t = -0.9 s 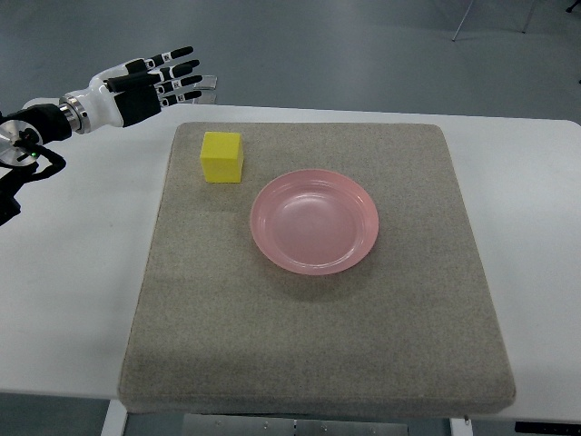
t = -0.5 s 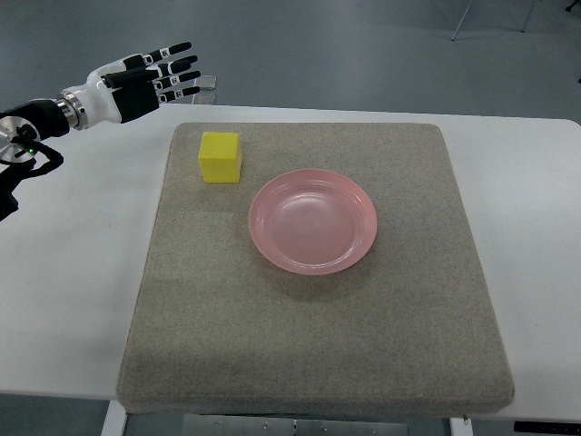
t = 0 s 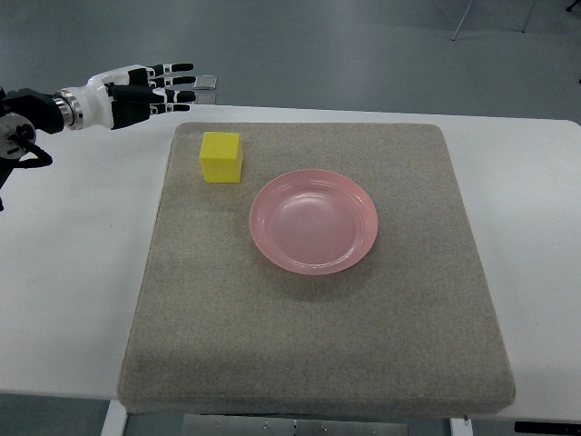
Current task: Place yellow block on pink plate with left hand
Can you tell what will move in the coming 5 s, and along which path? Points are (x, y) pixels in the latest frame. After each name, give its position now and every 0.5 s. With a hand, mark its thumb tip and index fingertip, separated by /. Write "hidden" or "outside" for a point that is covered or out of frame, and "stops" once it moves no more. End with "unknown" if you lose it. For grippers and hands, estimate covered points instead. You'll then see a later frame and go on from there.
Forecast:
yellow block: (221, 157) (221, 157) (221, 157) (221, 157) (222, 156) (231, 145) (253, 147) (277, 178) (300, 209) (304, 214) (304, 214)
left robot hand: (194, 96)/(192, 66) (208, 139)/(226, 83) (207, 155)/(235, 100) (213, 168)/(244, 116) (219, 173)/(247, 132) (232, 161)/(253, 132) (251, 161)/(278, 126) (265, 187)/(306, 141) (280, 213)/(334, 156) (255, 118)/(272, 57) (214, 59)/(213, 10)

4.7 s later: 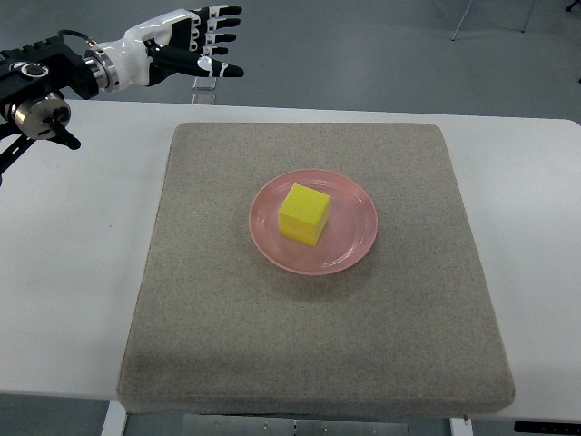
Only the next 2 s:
left robot hand: (242, 73)/(241, 10) (197, 50)/(196, 10) (160, 32)/(158, 10) (157, 32)/(156, 11) (163, 45)/(162, 24)

